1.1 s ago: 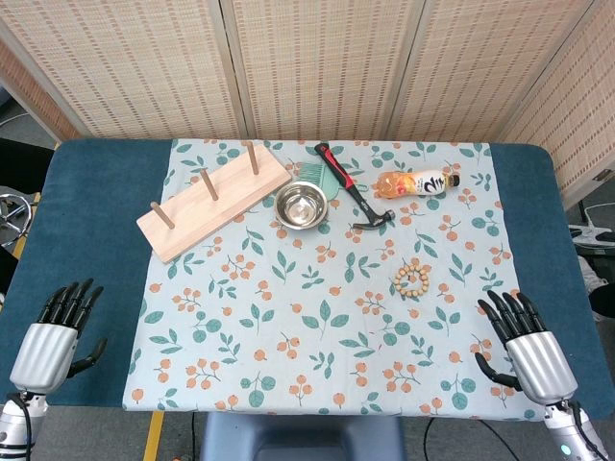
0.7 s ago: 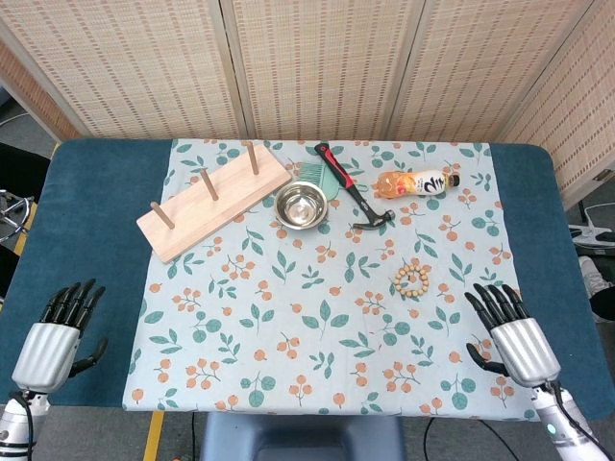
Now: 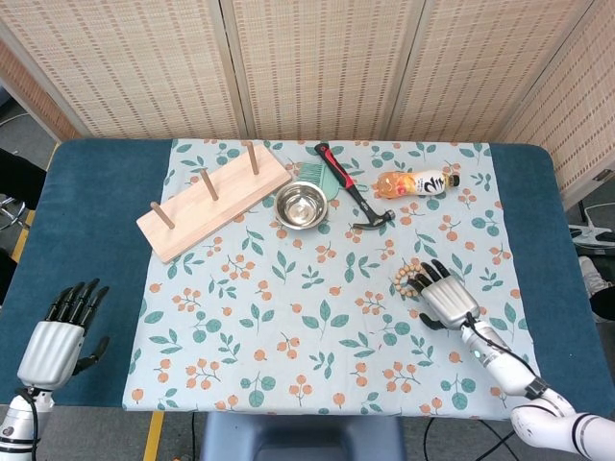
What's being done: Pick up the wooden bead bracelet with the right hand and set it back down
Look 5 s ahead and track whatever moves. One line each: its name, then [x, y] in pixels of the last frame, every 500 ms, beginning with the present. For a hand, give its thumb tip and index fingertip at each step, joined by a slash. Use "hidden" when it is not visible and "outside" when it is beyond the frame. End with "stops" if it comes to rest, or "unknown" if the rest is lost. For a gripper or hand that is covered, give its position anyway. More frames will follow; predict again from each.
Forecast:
wooden bead bracelet: [411, 280] [416, 287] [419, 290] [406, 299] [395, 277] [393, 277] [379, 286] [375, 301] [374, 308] stops
right robot hand: [421, 314]/[408, 280] [424, 308]/[413, 286] [423, 306]/[414, 284] [409, 306]/[407, 293] [395, 281]/[401, 276] [403, 281]/[394, 268] [389, 288]/[378, 276] [378, 299]/[375, 294] [377, 306]/[371, 304] [380, 303]/[371, 304] [381, 301]/[373, 305]

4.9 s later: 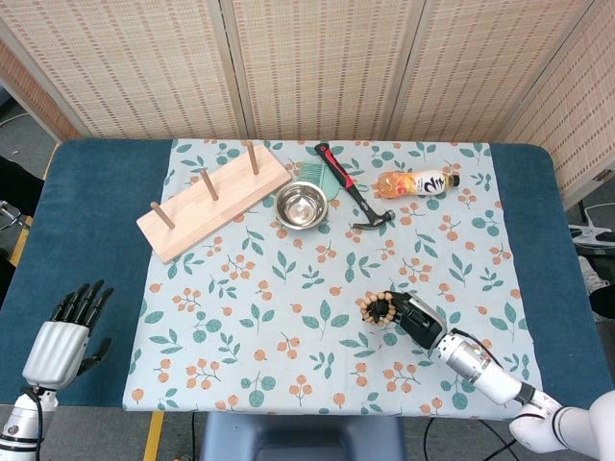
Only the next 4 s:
wooden bead bracelet: [378, 308] [377, 310] [374, 309] [384, 299] [417, 271] [435, 243] [406, 271] [403, 285] [398, 285]
left robot hand: [110, 338]/[112, 288] [112, 338]/[115, 288] [112, 338]/[115, 289] [111, 338]/[115, 289] [112, 339]/[117, 290] [116, 341]/[122, 292] stops
right robot hand: [381, 303]/[373, 304] [381, 294]/[372, 306] [379, 296]/[369, 303] [387, 292]/[379, 293] [419, 274]/[415, 265] [430, 247]/[427, 237] [400, 272]/[396, 261] [403, 295]/[391, 277] [411, 315]/[395, 272]

